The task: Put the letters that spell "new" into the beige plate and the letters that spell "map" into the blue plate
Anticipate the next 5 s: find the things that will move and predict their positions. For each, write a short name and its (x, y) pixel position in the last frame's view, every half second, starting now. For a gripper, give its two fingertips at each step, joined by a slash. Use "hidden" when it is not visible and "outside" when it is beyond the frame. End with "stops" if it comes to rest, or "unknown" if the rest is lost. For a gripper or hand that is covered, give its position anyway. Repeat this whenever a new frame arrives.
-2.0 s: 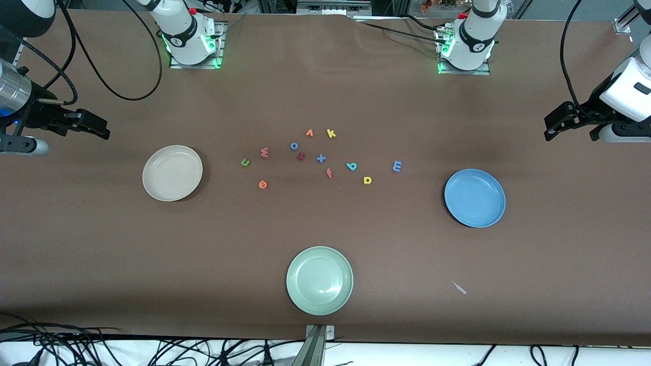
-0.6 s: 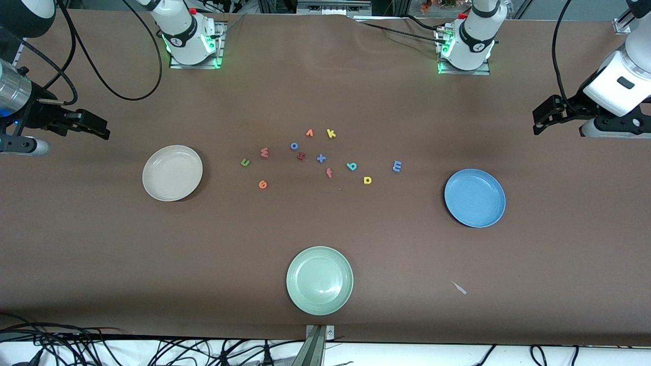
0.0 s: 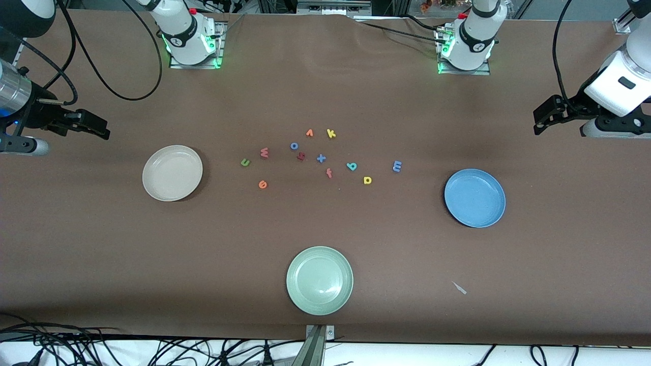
robot's left gripper: (536, 132)/(578, 133) (536, 132)/(577, 133) (535, 132)/(577, 134) (534, 133)/(575, 135) (534, 133)/(575, 135) (533, 133)/(575, 135) (533, 133)/(575, 135) (533, 133)/(575, 134) (534, 132)/(575, 133) (532, 131)/(572, 133) (475, 147)/(509, 151)
robot's right gripper: (68, 133)/(107, 136) (68, 133)/(107, 136) (68, 133)/(107, 136) (69, 133)/(107, 136) (69, 133)/(107, 136) (69, 133)/(107, 136) (69, 133)/(107, 136) (69, 133)/(107, 136) (69, 133)/(107, 136) (86, 136)/(124, 137) (167, 163)/(201, 158)

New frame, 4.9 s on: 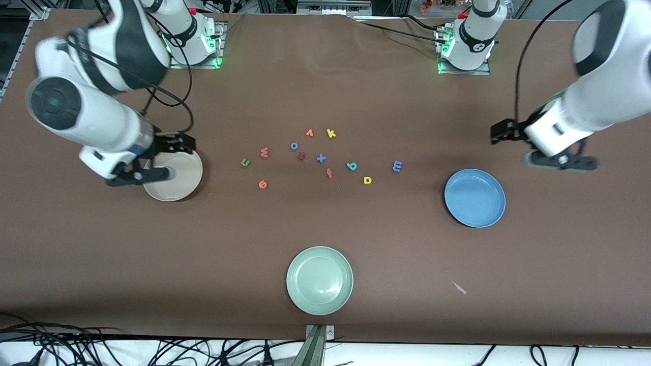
orange letter e: (262, 184) (262, 184) hidden (262, 184) (262, 184) (262, 184) (262, 184) (261, 184) (239, 188) (202, 185) hidden
robot's left gripper: (494, 141)/(530, 145) (416, 169)/(448, 169) (378, 181)/(406, 183) (370, 185)/(394, 187) (359, 179)/(381, 181) (360, 180)/(373, 181) (369, 185)/(377, 185) (418, 189)/(427, 191) (465, 196)/(474, 198) (441, 193)/(466, 201) (405, 173)/(430, 184)
robot's right gripper: (153, 155)/(188, 150) (218, 176)/(248, 175) (241, 177)/(268, 174) (245, 182)/(270, 178) (248, 184)/(268, 181) (251, 186)/(268, 183) (253, 186)/(268, 184) (258, 186)/(267, 184) (248, 187)/(256, 185) (199, 183)/(207, 180) (169, 176)/(178, 173)

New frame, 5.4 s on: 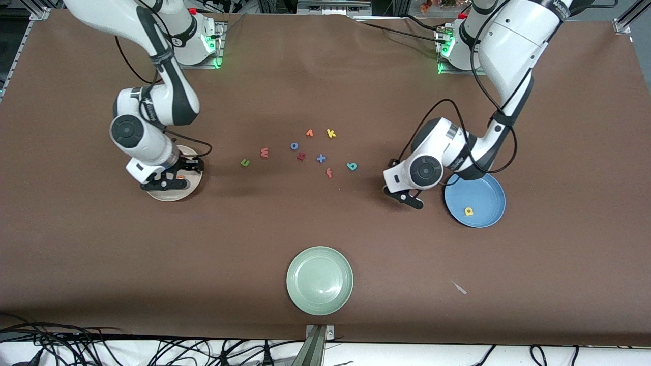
green letter n: (245, 162) hidden hidden (245, 162) (244, 162) (215, 167) (193, 171) hidden (190, 175) stops
robot's left gripper: (396, 166)/(419, 177) (383, 158)/(407, 168) (387, 160)/(407, 168) (392, 163)/(399, 166) (408, 165)/(415, 168) (464, 180)/(471, 184) (482, 187)/(488, 191) (484, 188)/(491, 193) (471, 182)/(492, 196) (425, 172)/(453, 180) (378, 171)/(406, 168)
robot's right gripper: (177, 172)/(200, 171) (209, 160)/(233, 170) (231, 156)/(252, 168) (237, 156)/(253, 164) (244, 160)/(250, 162) (221, 162)/(228, 164) (183, 167)/(190, 168) (177, 166)/(200, 166) (219, 160)/(246, 158) (247, 158)/(272, 158) (251, 152)/(274, 153)

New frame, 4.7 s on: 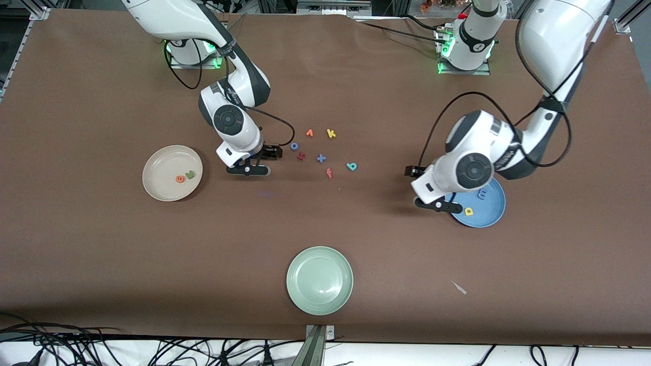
red letter w: hidden (264, 153) (262, 153) (246, 157) (212, 163) (179, 170) stops
teal letter p: (352, 166) (352, 166) hidden hidden hidden hidden hidden hidden hidden hidden (466, 196)
robot's left gripper: (411, 173)/(439, 178) (361, 169)/(387, 165) (350, 169)/(373, 164) (344, 167)/(364, 163) (349, 165)/(357, 164) (348, 165)/(358, 163) (347, 165)/(359, 163) (355, 168)/(362, 166) (401, 174)/(409, 174) (458, 186)/(466, 187) (453, 186)/(479, 189)
robot's right gripper: (249, 157)/(274, 158) (255, 151)/(273, 152) (261, 153)/(269, 153) (231, 158)/(239, 158) (179, 169)/(187, 167) (162, 169)/(182, 164) (143, 157)/(175, 149) (124, 147)/(160, 139) (76, 134)/(117, 126) (69, 125)/(110, 119) (70, 125)/(109, 122)

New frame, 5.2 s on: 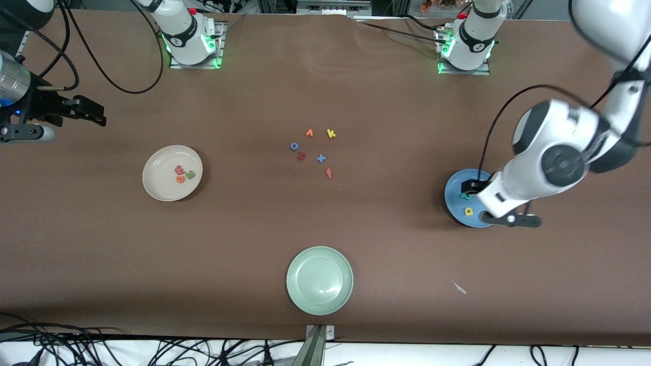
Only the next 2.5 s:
robot's left gripper: (467, 191)/(500, 193) (516, 174)/(559, 176) (532, 144)/(576, 144) (527, 134)/(568, 134) stops

